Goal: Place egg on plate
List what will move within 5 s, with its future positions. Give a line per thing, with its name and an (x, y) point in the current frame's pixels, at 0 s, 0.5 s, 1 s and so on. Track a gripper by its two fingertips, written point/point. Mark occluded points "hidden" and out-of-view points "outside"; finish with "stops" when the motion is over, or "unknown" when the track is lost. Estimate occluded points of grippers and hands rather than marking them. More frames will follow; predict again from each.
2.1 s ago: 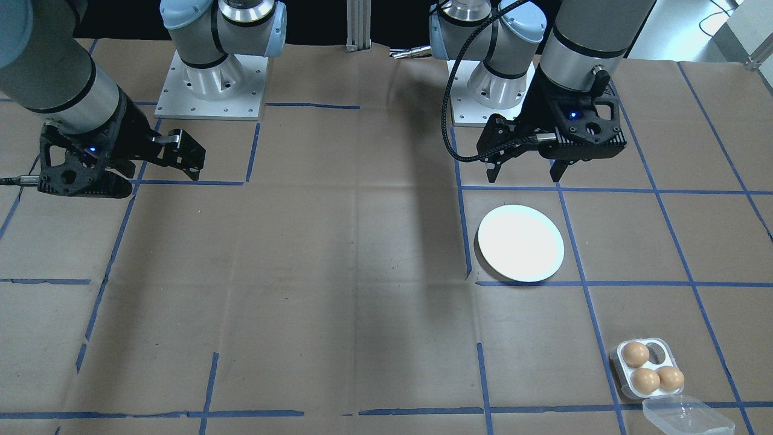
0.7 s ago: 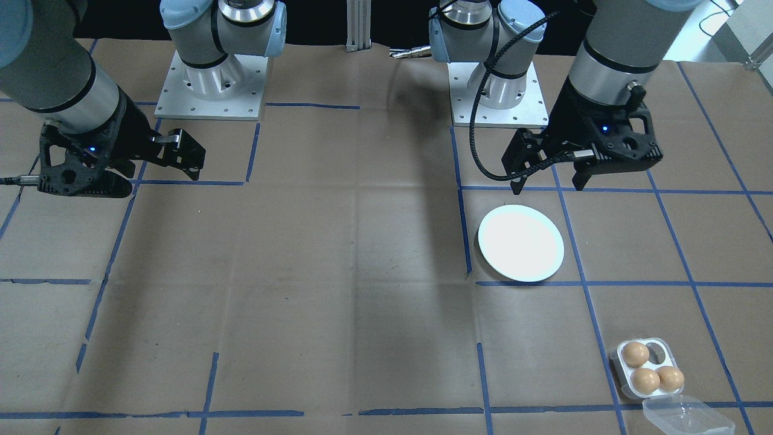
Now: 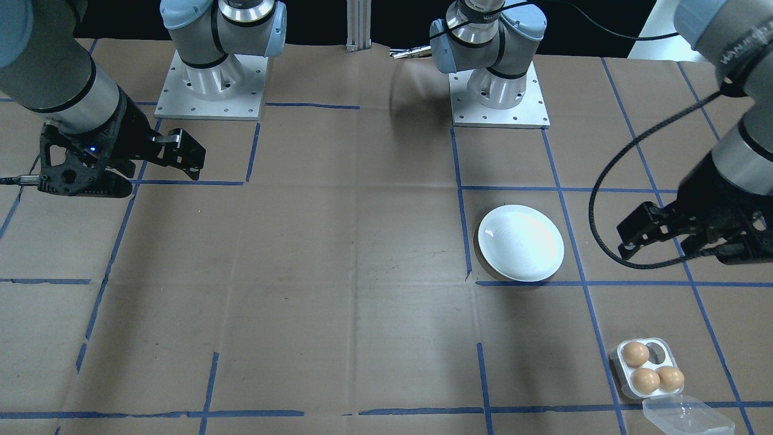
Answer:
brown egg: (635, 354) (635, 354) (635, 354) (635, 354) (635, 354) (636, 354) (637, 355) (638, 355) (621, 334) (602, 312) (584, 289)
robot's left gripper: (683, 251)/(625, 254) (728, 302)/(670, 302) (709, 328)/(658, 324) (684, 347)/(637, 344) (668, 350)/(624, 347) (662, 356)/(625, 354) (654, 356)/(625, 355) (644, 356)/(629, 356) (646, 353)/(634, 353) (656, 325)/(643, 325) (602, 289)/(590, 290)

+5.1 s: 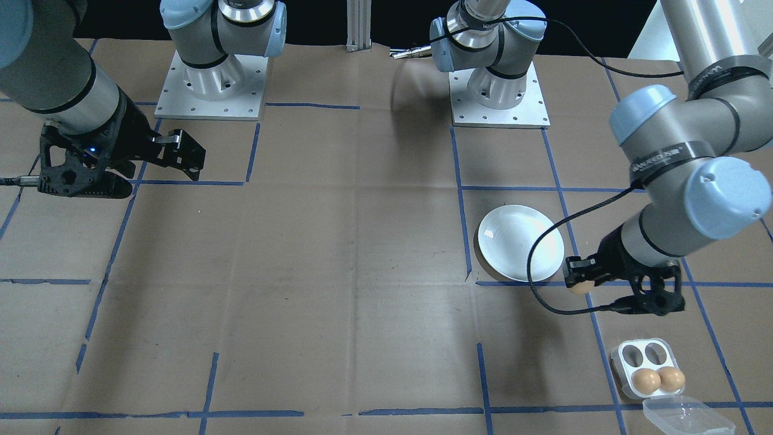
brown egg: (581, 285) (556, 269) (531, 252) (527, 253) (532, 260) (536, 268) stops
robot's left gripper: (586, 282)/(574, 282) (537, 251)/(525, 252) (543, 247)/(511, 249) (555, 245)/(514, 248) (587, 248)/(540, 252) (635, 272)/(583, 276) (672, 300)/(616, 291) (716, 316)/(660, 300) (721, 372)/(669, 335) (702, 390)/(662, 345) (684, 394)/(652, 349)

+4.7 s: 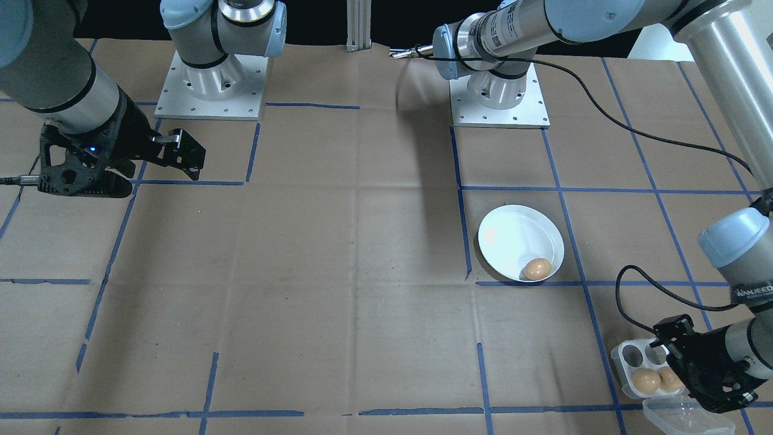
brown egg: (670, 378) (670, 378) (670, 378) (670, 378) (669, 379) (667, 380) (665, 353) (662, 309) (597, 258) (554, 249) (521, 252)
robot's left gripper: (694, 391)/(658, 346) (683, 394)/(652, 349) (685, 393)/(656, 352) (682, 393)/(659, 362) (675, 390)/(660, 369) (673, 390)/(659, 372) (689, 377)/(674, 359) (675, 316)/(659, 303) (604, 255)/(587, 250) (544, 246)/(528, 246) (540, 250)/(505, 252)

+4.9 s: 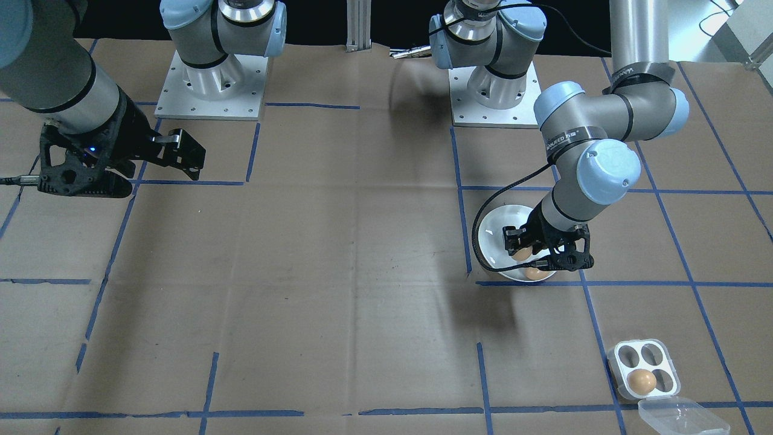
brown egg: (522, 251) (512, 259) stops
robot's left gripper: (537, 251)/(508, 252) (542, 250)/(501, 251) (556, 246)/(513, 249) (580, 236)/(534, 241) (629, 268)/(579, 274) (691, 333)/(639, 338) (691, 373)/(641, 375) (670, 383)/(628, 383) (663, 383)/(626, 382) (656, 384)/(632, 383) (650, 384)/(639, 384)

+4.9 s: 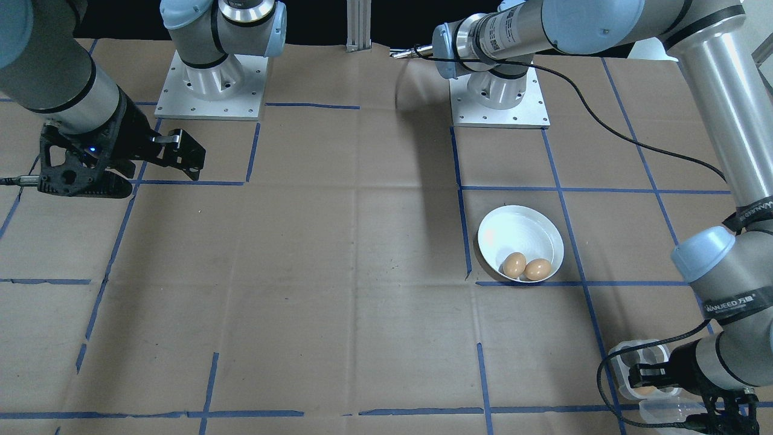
brown egg: (644, 382) (629, 340) (615, 298) (592, 260) (530, 238) (531, 244) (532, 248) (543, 233) (549, 237) stops
robot's left gripper: (650, 384)/(639, 384) (657, 378)/(648, 377) (664, 327)/(656, 327) (591, 256)/(583, 256) (533, 240)/(526, 240) (548, 243)/(508, 244) (564, 239)/(521, 242) (579, 204)/(533, 209) (565, 177)/(515, 183) (550, 166)/(495, 171) (538, 166)/(480, 163)

